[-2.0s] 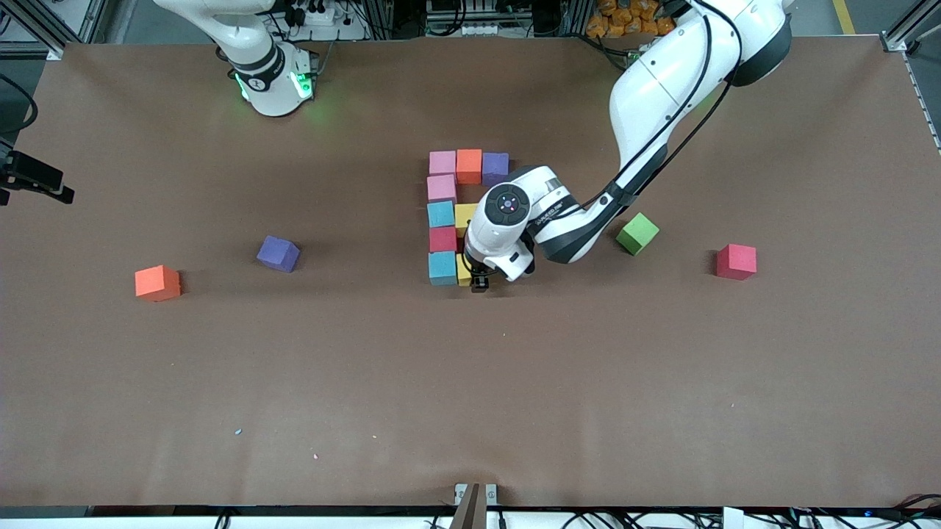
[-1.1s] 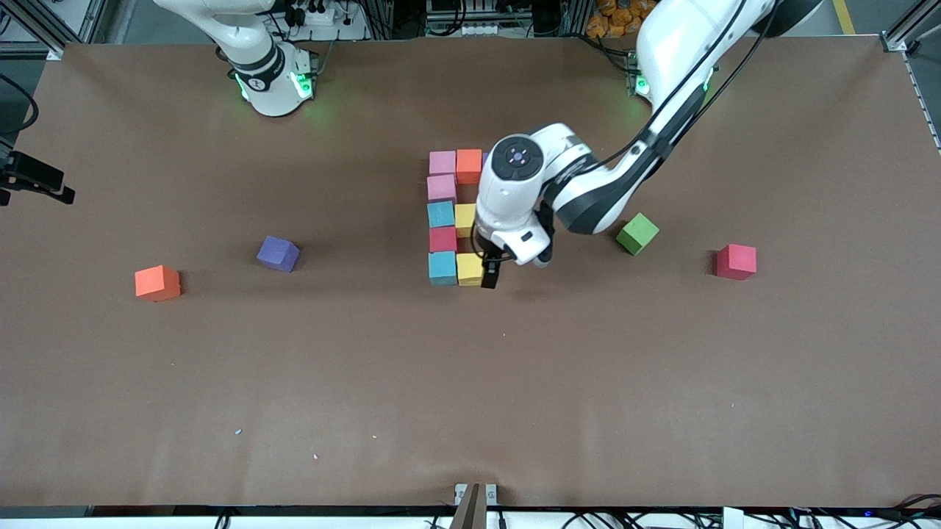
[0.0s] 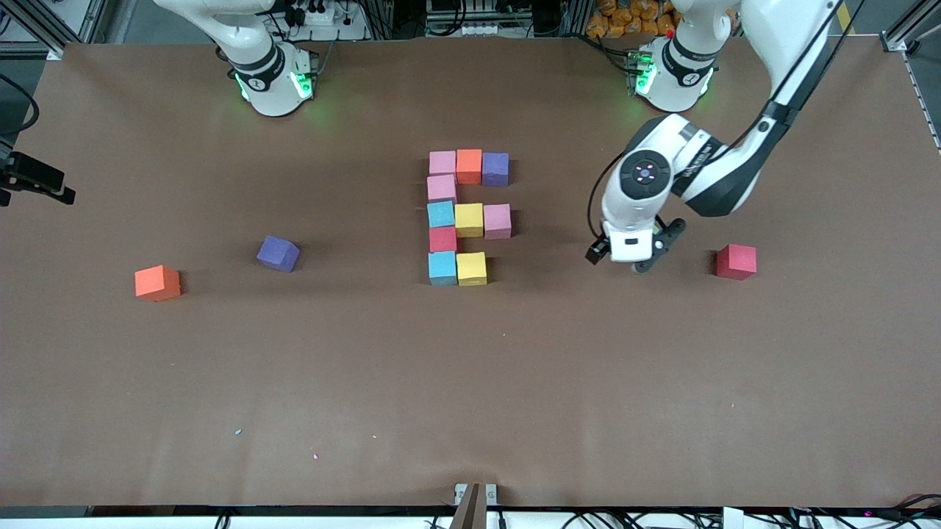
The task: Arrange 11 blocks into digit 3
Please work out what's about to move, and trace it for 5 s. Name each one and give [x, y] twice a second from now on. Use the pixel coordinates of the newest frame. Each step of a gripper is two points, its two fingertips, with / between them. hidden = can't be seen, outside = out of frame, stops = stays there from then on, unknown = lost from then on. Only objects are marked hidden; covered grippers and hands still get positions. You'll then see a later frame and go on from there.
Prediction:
green block: hidden [637, 234] [637, 234] [637, 234] [637, 234] [635, 236] [610, 249] [574, 266] [538, 275] [518, 274] [512, 273]
robot's left gripper: [598, 256]/[625, 226] [630, 249]/[660, 223] [634, 248]/[661, 223] [631, 248]/[658, 223] [626, 246]/[653, 223] [628, 244]/[646, 227] [625, 258]/[637, 239] [569, 277]/[577, 256] [533, 289]/[535, 266] [515, 282]/[515, 259] [512, 283]/[510, 260]

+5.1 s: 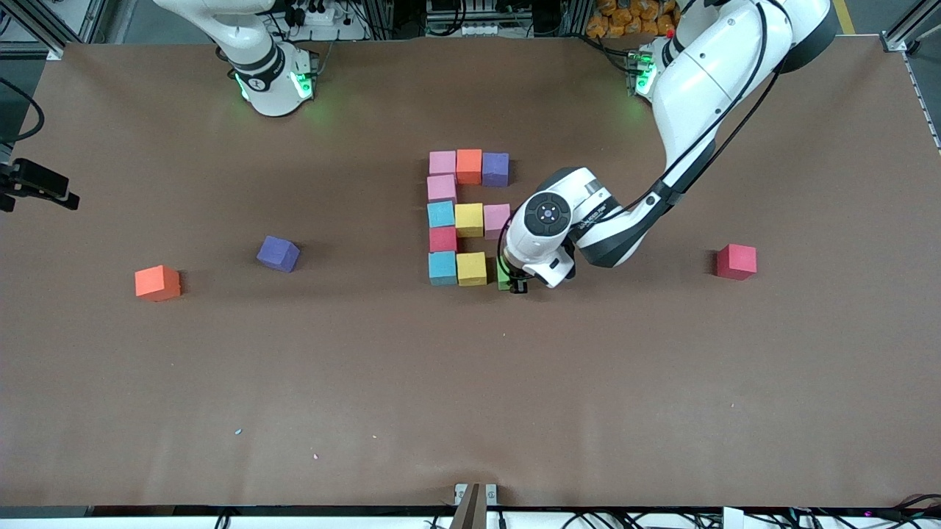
robot's left gripper: [511, 283]/[510, 260] [504, 282]/[502, 260] [502, 282]/[500, 260] [500, 282]/[498, 259] [499, 289]/[498, 252] [503, 296]/[501, 256] [526, 288]/[532, 248] [610, 298]/[631, 257] [716, 298]/[748, 261] [751, 279]/[792, 247] [784, 269]/[831, 241]
robot's right gripper: [15, 205]/[75, 204] [15, 206]/[75, 204] [15, 206]/[75, 204] [15, 206]/[75, 204] [15, 206]/[75, 204] [18, 208]/[78, 206] [15, 211]/[76, 209] [16, 208]/[78, 205] [13, 193]/[76, 190] [8, 185]/[71, 182] [7, 185]/[69, 182]

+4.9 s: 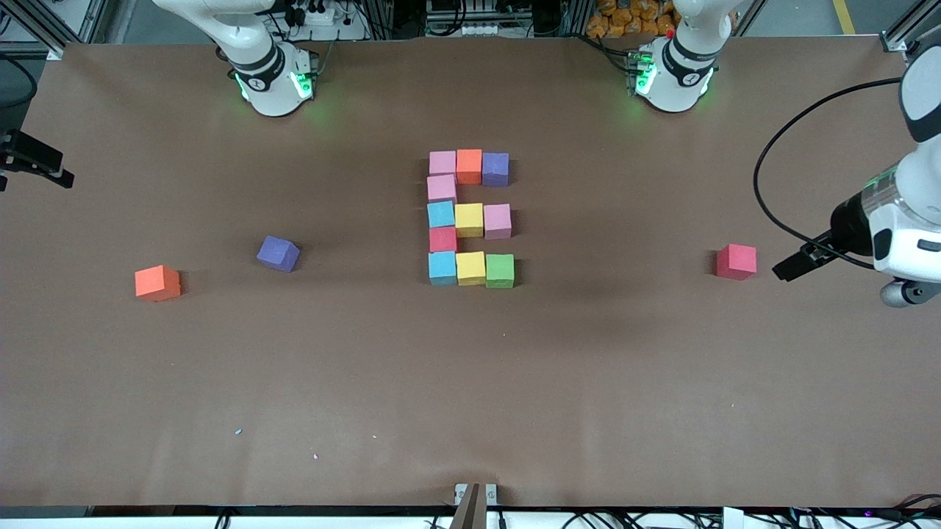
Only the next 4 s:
robot's left gripper: [780, 273]/[825, 244] [797, 244]/[851, 220] [831, 222]/[891, 206] [832, 185]/[894, 173] [825, 167]/[886, 156] [824, 154]/[886, 145] [820, 152]/[884, 144] [837, 161]/[899, 152] [841, 166]/[903, 156]

